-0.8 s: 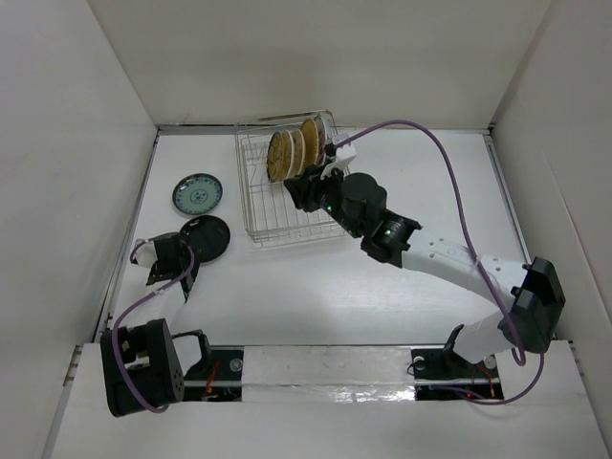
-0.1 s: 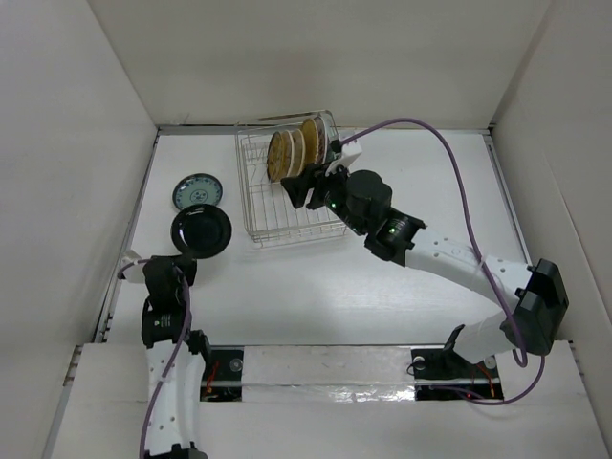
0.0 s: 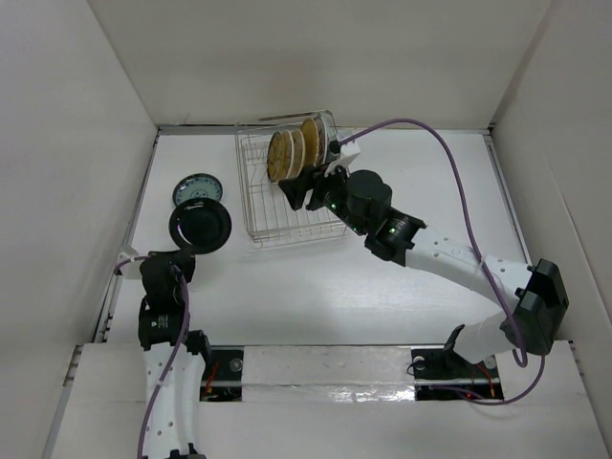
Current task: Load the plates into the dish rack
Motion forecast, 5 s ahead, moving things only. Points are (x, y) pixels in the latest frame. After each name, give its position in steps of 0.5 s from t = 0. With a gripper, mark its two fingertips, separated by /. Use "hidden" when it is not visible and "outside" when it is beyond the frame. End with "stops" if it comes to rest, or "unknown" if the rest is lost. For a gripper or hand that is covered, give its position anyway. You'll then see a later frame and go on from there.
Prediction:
black plate: (200, 226) (201, 185) (226, 190) (245, 156) (266, 124) hidden hidden (269, 159) stops
robot's left gripper: (187, 250)/(187, 248) (181, 207)/(182, 206) (205, 202)/(206, 202) (192, 207)/(206, 200) (181, 207)/(196, 199) (181, 207)/(194, 200) (181, 215)/(194, 204) (180, 223)/(188, 206) (181, 225)/(188, 209) (187, 214)/(190, 207) (184, 211)/(185, 210)
robot's right gripper: (278, 182)/(298, 175) (249, 187)/(273, 171) (247, 188)/(264, 173) (251, 170)/(252, 170) (280, 127)/(281, 127) (284, 142)/(285, 142) (274, 159)/(279, 158) (270, 148)/(291, 145) (272, 163)/(293, 157) (274, 164)/(294, 157) (266, 169)/(287, 162)

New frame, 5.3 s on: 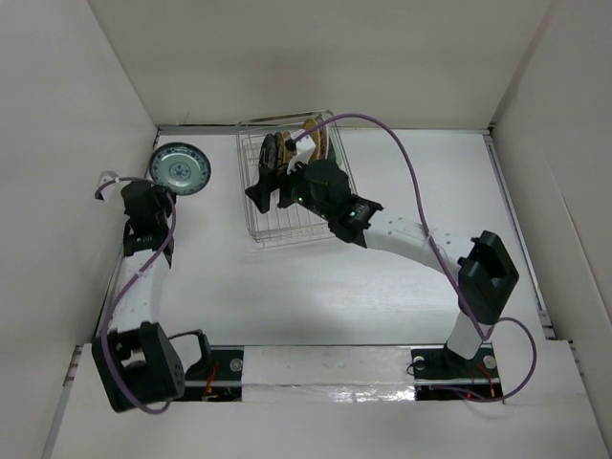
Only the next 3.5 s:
blue patterned plate: (180, 168) (216, 187) (229, 188) (250, 137) (272, 137) hidden hidden (263, 163)
robot's left gripper: (165, 188)/(166, 186) (192, 203)/(194, 202) (201, 207)/(206, 204) (186, 210)/(211, 200) (191, 210)/(216, 202) (195, 210)/(218, 202) (193, 210)/(218, 201) (198, 201)/(223, 196)
robot's right gripper: (246, 190)/(272, 176) (237, 181)/(258, 170) (243, 178)/(243, 178) (268, 126)/(268, 126) (285, 136)/(285, 136) (273, 153)/(273, 153) (264, 160)/(294, 153) (343, 138)/(378, 136)

